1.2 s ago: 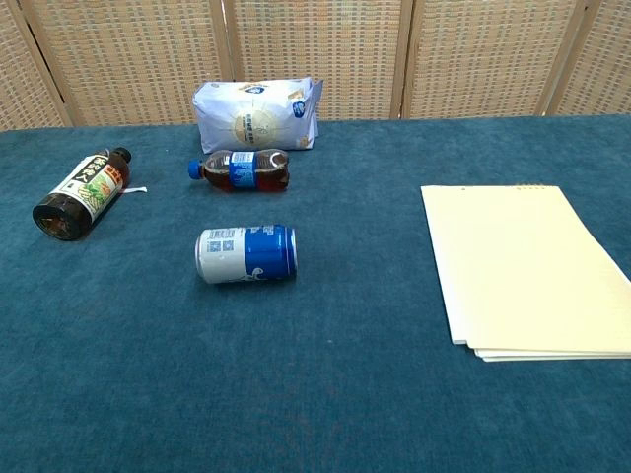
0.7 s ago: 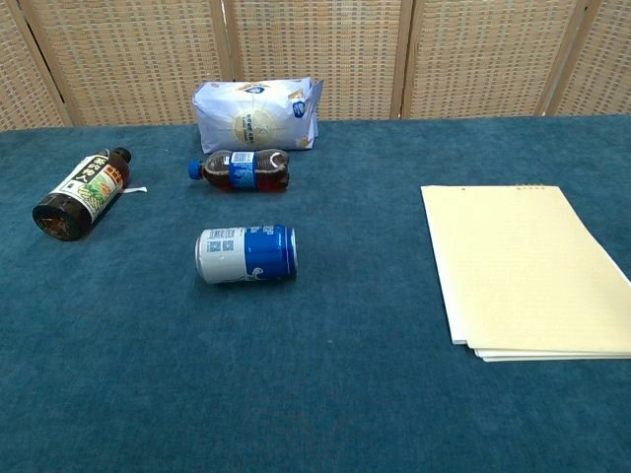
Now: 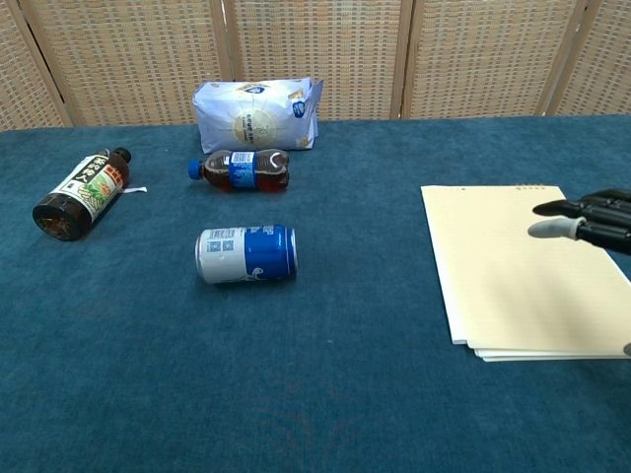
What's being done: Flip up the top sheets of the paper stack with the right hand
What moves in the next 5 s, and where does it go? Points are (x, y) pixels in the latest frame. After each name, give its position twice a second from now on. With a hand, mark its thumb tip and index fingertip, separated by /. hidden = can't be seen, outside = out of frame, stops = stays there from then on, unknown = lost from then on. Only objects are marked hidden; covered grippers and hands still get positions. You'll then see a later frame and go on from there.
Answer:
yellow-covered lined paper stack: (529, 271) (529, 271) (529, 271) (524, 262) (514, 247) (500, 227) (494, 223) (501, 226) (516, 253) (526, 318) (526, 312)
five-fingered robot hand: (624, 349)/(528, 231) (601, 357)/(517, 270) (600, 357)/(523, 283) (592, 340)/(522, 275) (578, 314)/(517, 259) (543, 258)/(503, 220) (517, 223)/(483, 182) (520, 225)/(501, 196) (549, 234)/(534, 205) (605, 274)/(583, 243) (603, 222)/(589, 184)

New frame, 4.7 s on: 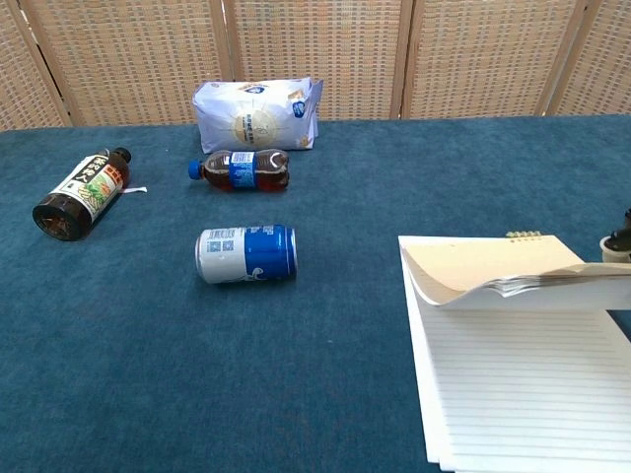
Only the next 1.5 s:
yellow-covered lined paper stack: (527, 350) (525, 287) (517, 258) (513, 295)
five-fingered robot hand: (629, 298)/(606, 267) (585, 172)/(577, 128) (529, 105)/(524, 65) (516, 136)/(473, 84)

